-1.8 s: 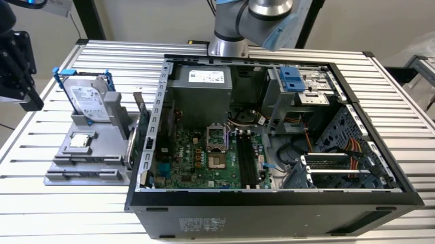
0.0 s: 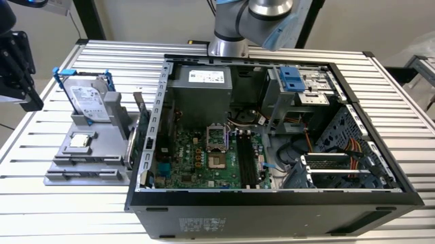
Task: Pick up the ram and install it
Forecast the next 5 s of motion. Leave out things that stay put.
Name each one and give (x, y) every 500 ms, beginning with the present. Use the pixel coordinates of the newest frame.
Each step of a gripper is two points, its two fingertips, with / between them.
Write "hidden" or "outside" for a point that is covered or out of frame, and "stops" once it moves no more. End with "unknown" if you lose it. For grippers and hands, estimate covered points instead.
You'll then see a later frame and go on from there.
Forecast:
gripper: (35, 107)/(35, 107) (35, 107)/(35, 107) (35, 107)/(35, 107) (36, 83)/(25, 123) (36, 83)/(25, 123) (35, 83)/(26, 123) (35, 83)/(26, 123) (35, 108)/(35, 108) (35, 108)/(35, 108) (34, 83)/(27, 123) (34, 83)/(27, 123)

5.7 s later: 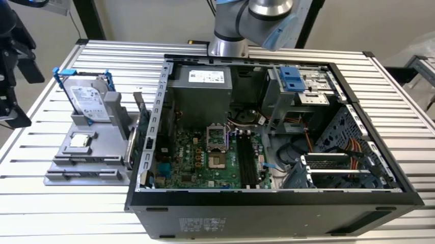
gripper: (36, 83)/(25, 123) (39, 83)/(23, 124) (36, 108)/(36, 108) (37, 108)/(37, 108) (42, 83)/(21, 124) (42, 83)/(21, 124) (42, 83)/(21, 124) (42, 83)/(21, 124) (44, 85)/(24, 126) (48, 88)/(26, 129) (50, 90)/(27, 130)

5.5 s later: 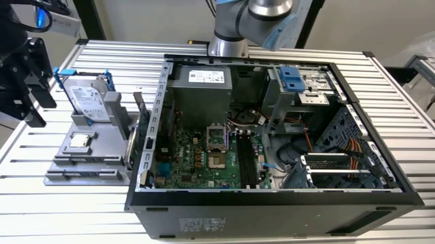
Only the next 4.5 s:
gripper: (51, 91)/(28, 132) (53, 93)/(29, 134) (54, 95)/(31, 135) (56, 97)/(33, 137) (57, 99)/(35, 139) (58, 100)/(36, 140) (58, 100)/(36, 140) (59, 102)/(38, 142) (61, 104)/(39, 143) (62, 106)/(41, 145)

